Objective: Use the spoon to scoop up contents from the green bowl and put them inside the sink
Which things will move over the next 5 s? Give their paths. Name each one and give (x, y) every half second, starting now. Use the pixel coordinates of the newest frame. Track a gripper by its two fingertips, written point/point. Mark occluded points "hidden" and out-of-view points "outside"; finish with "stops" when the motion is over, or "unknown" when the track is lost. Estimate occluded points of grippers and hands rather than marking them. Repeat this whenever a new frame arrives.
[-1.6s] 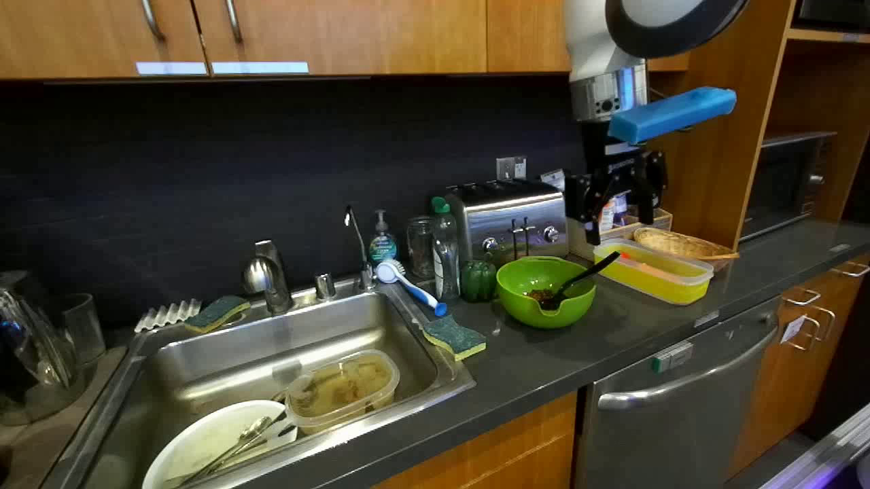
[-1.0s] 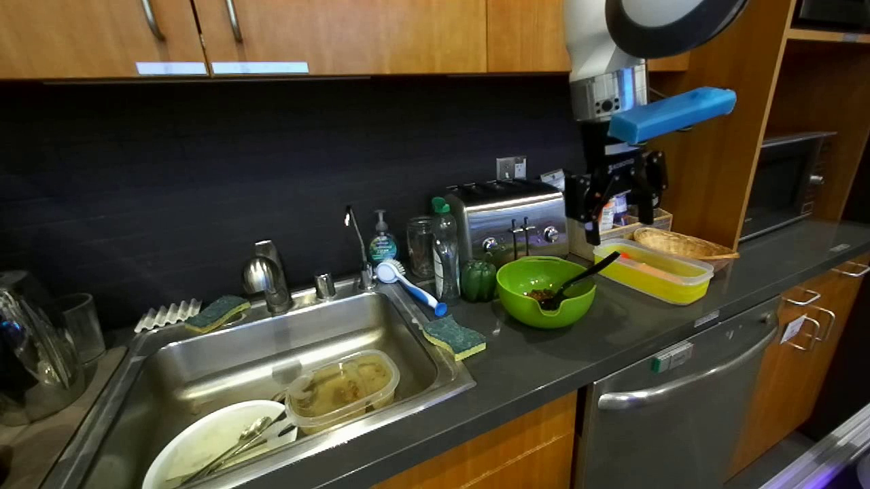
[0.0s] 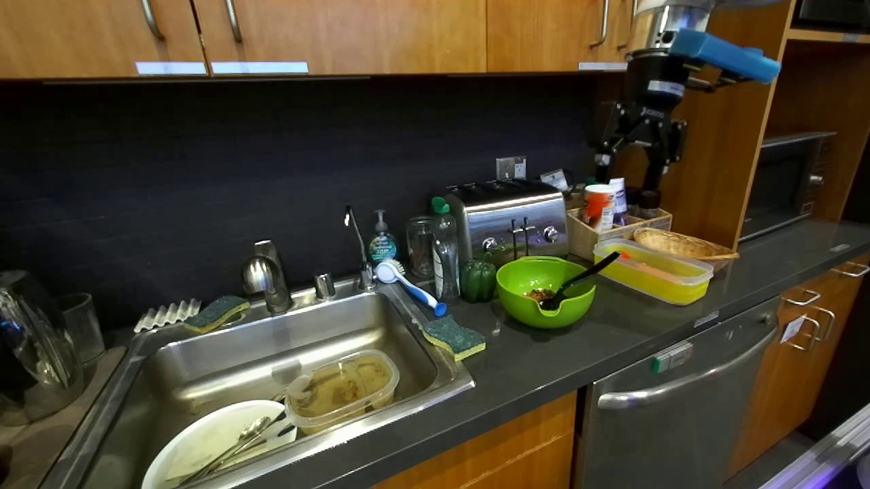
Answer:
gripper: (647, 191)/(604, 184) (653, 211)/(618, 184) (652, 225)/(625, 194) (653, 237)/(625, 206) (644, 242)/(615, 213) (633, 252)/(601, 227) (621, 251)/(588, 229) (629, 257)/(593, 238) (631, 258)/(597, 237) stops

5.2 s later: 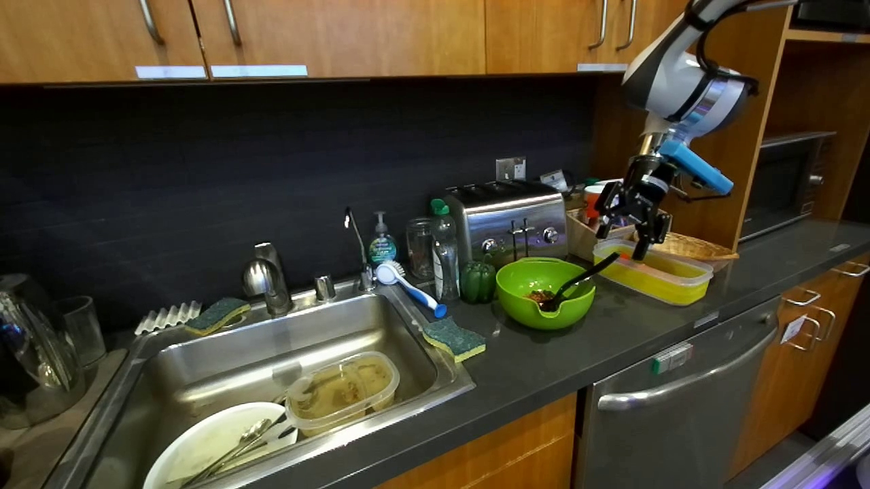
gripper: (635, 259)/(602, 240) (647, 261)/(622, 250) (634, 260)/(621, 249) (620, 257)/(611, 241) (614, 263)/(605, 242) (600, 268)/(590, 244) (603, 278)/(591, 252) (605, 282)/(591, 258) (598, 279)/(593, 270) (596, 275)/(595, 274) (594, 273)/(593, 272)

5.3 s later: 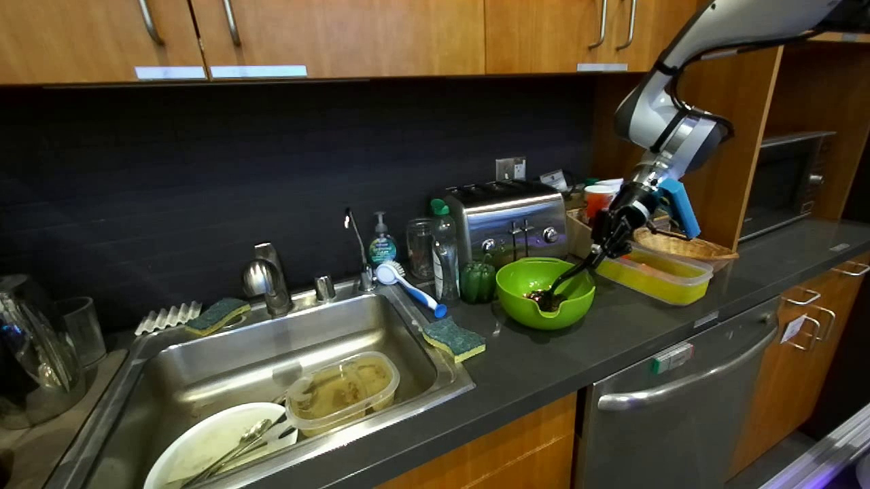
black serving spoon: (565, 278) (559, 273) (558, 269) (562, 265) (566, 262) (570, 260) (571, 262) (571, 266) (569, 268) (567, 271) (564, 273)
gripper: (590, 267)/(589, 266) (585, 260)/(584, 259) (586, 252)/(585, 252) (591, 246)/(590, 245) (594, 243)/(593, 242) (597, 240)/(596, 239) (597, 246)/(596, 246) (596, 251)/(595, 251) (595, 257)/(594, 256) (594, 260)/(593, 260) (592, 263)/(590, 262)

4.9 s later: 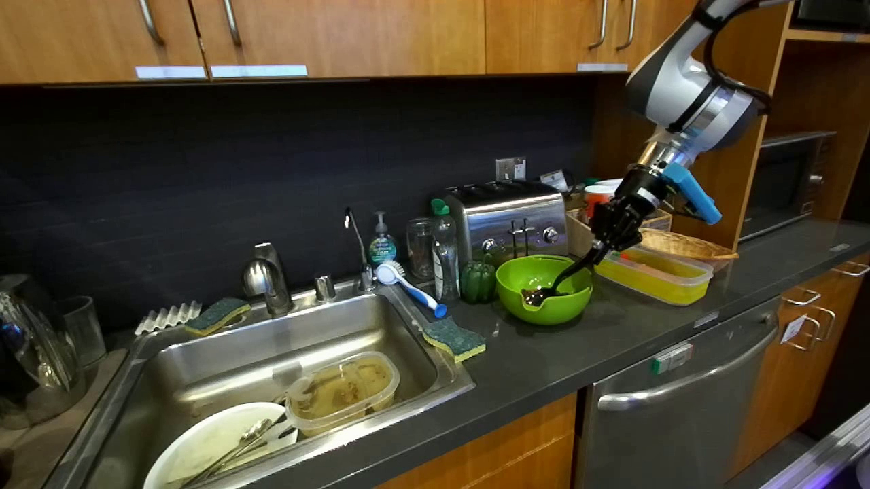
black serving spoon: (564, 273) (562, 274) (561, 273) (560, 269) (559, 265) (559, 259) (559, 252) (560, 241) (566, 233) (572, 237) (571, 243)
brown food bits: (531, 296) (531, 295) (529, 293) (527, 290) (525, 286) (524, 280) (523, 272) (523, 261) (528, 252) (535, 256) (534, 263)
gripper: (591, 263)/(590, 262) (592, 264)/(592, 263) (593, 263)/(592, 262) (595, 259)/(594, 258) (594, 254)/(593, 253) (596, 248)/(595, 247) (595, 242)/(594, 240) (594, 232)/(593, 231) (603, 221)/(603, 220) (607, 228)/(606, 226) (605, 233)/(604, 231)

